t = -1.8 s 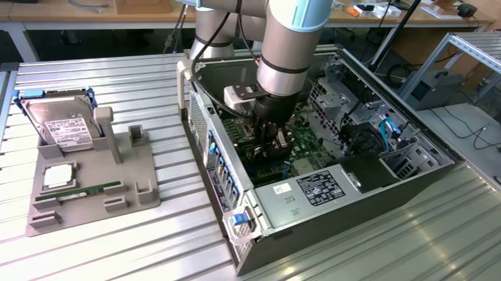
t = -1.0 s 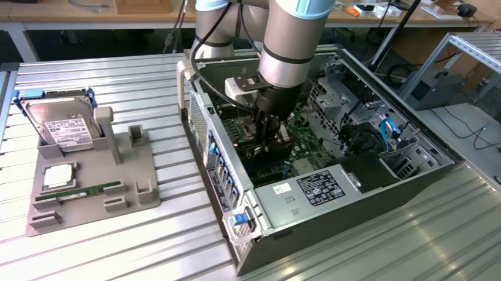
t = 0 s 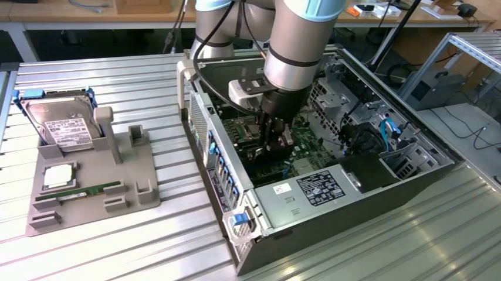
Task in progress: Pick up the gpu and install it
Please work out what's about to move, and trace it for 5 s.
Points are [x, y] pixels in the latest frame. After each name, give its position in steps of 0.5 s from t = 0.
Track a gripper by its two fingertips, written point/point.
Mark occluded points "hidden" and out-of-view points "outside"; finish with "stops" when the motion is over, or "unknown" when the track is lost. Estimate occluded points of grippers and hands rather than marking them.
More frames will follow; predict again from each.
gripper: [262, 148]/[265, 154] [262, 148]/[265, 154] [262, 148]/[265, 154] [262, 148]/[265, 154] [262, 148]/[265, 154] [262, 148]/[266, 155] [261, 143]/[268, 154] [263, 140]/[269, 151] [265, 140]/[268, 146] [267, 141]/[267, 141] [270, 140]/[270, 140]

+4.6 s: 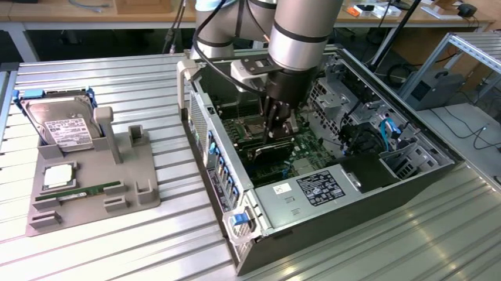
gripper: [267, 140]/[267, 141] [272, 140]/[272, 140] [272, 138]/[272, 139] [272, 138]/[273, 138] [271, 139]/[271, 139] [262, 144]/[262, 144] [257, 146]/[257, 146] [257, 147]/[257, 147] [256, 148]/[257, 149] [254, 149]/[254, 149] [251, 150]/[251, 150]

